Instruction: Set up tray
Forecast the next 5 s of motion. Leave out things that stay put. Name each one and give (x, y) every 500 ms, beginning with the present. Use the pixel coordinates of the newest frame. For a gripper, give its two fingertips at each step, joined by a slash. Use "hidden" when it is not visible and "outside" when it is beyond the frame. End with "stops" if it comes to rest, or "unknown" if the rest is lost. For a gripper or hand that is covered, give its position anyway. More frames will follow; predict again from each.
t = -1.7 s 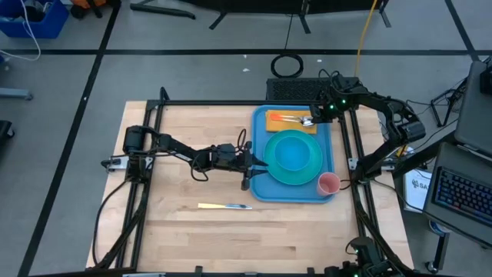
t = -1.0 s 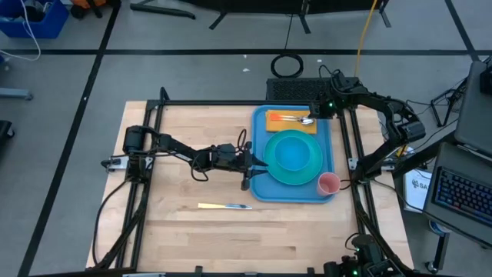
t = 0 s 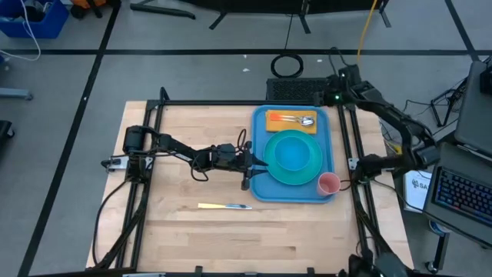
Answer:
robot's left gripper: (269, 166)/(268, 171) (269, 165)/(269, 171) (269, 165)/(269, 171) (268, 165)/(268, 171) (267, 163)/(267, 168) (251, 175)/(251, 180) (232, 189)/(233, 195) (219, 199)/(219, 205) (212, 203)/(213, 209) (207, 203)/(208, 209) (207, 204)/(208, 208)
robot's right gripper: (308, 99)/(313, 98) (292, 107)/(296, 102) (287, 114)/(291, 106) (282, 138)/(284, 128) (282, 172)/(282, 161) (271, 196)/(270, 186) (260, 206)/(260, 196) (257, 206)/(256, 197) (251, 208)/(250, 199) (246, 209)/(246, 199) (247, 208)/(246, 199)

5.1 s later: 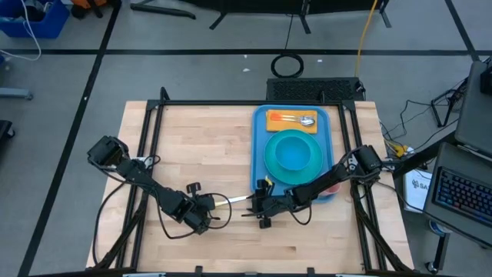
knife with yellow handle: (228, 202) (229, 203) (230, 204) (231, 205) (232, 208) (233, 210) (234, 212) (234, 212) (236, 210) (238, 189) (248, 160)
robot's left gripper: (207, 204)/(208, 208) (207, 205)/(208, 209) (208, 207)/(208, 211) (210, 207)/(210, 211) (211, 211)/(211, 215) (211, 213)/(211, 217) (211, 213)/(210, 217) (211, 213)/(210, 217) (212, 212)/(212, 212) (216, 202)/(216, 204) (221, 187)/(222, 189)
robot's right gripper: (247, 208)/(246, 199) (247, 208)/(247, 198) (248, 205)/(248, 196) (249, 207)/(248, 198) (249, 209)/(248, 203) (248, 209)/(248, 204) (249, 210)/(249, 205) (249, 210)/(249, 209) (249, 209)/(249, 209) (253, 197)/(253, 197) (261, 168)/(261, 168)

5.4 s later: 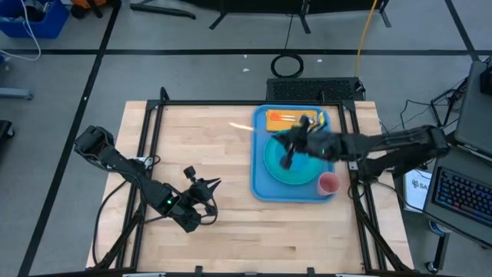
knife with yellow handle: (259, 130) (268, 116) (275, 111) (281, 113) (286, 114) (288, 115) (291, 115) (291, 118) stops
robot's left gripper: (220, 178)/(221, 180) (221, 179)/(222, 181) (221, 180)/(223, 182) (221, 176)/(222, 178) (221, 170)/(222, 172) stops
robot's right gripper: (272, 137)/(272, 137) (279, 114)/(279, 114) (288, 107)/(288, 107) (290, 107)/(290, 107) (296, 111)/(296, 111) (298, 111)/(298, 111) (302, 111)/(302, 111) (304, 117)/(304, 117) (308, 121)/(308, 121) (311, 124)/(311, 124) (313, 125)/(313, 125)

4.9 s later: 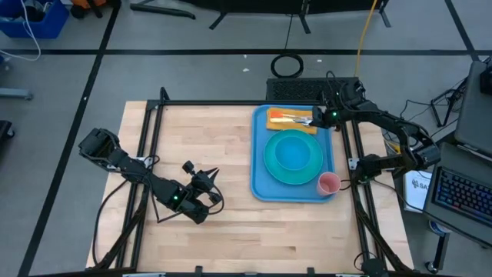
robot's left gripper: (218, 168)/(220, 169) (218, 168)/(220, 169) (218, 167)/(220, 169) (219, 166)/(220, 168) (219, 166)/(220, 167) (219, 165)/(220, 167) (219, 154)/(220, 156) (220, 149)/(221, 150) stops
robot's right gripper: (312, 125)/(312, 125) (314, 125)/(314, 125) (313, 130)/(313, 130) (308, 126)/(308, 126) (311, 108)/(311, 108) (306, 112)/(306, 112) (308, 107)/(308, 107) (300, 107)/(305, 103) (296, 109)/(301, 105) (299, 111)/(303, 108) (300, 111)/(304, 109)

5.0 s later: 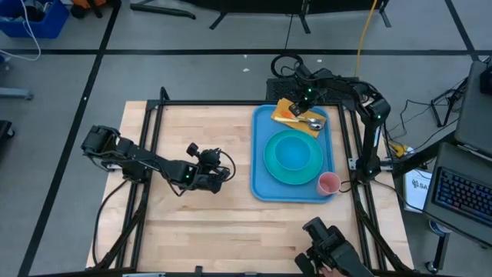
robot's right gripper: (300, 111)/(304, 109) (299, 115)/(299, 114) (295, 118)/(295, 118) (293, 118)/(293, 118) (292, 109)/(293, 108) (296, 108)/(297, 107) (302, 112)/(304, 111) (308, 116)/(314, 114) (310, 118)/(315, 116) (312, 125)/(317, 123) (312, 123)/(317, 121)

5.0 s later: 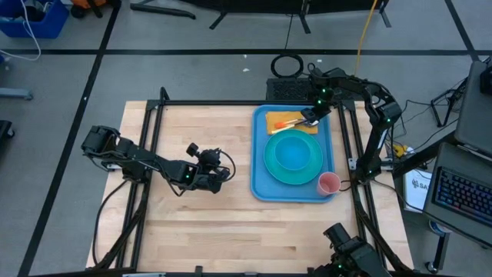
robot's right gripper: (312, 123)/(317, 121) (314, 122)/(319, 119) (310, 114)/(315, 112) (312, 113)/(318, 111) (312, 115)/(318, 114) (309, 114)/(314, 113) (311, 114)/(312, 114) (310, 114)/(310, 114) (307, 112)/(307, 112) (311, 105)/(311, 105) (310, 111)/(310, 111)

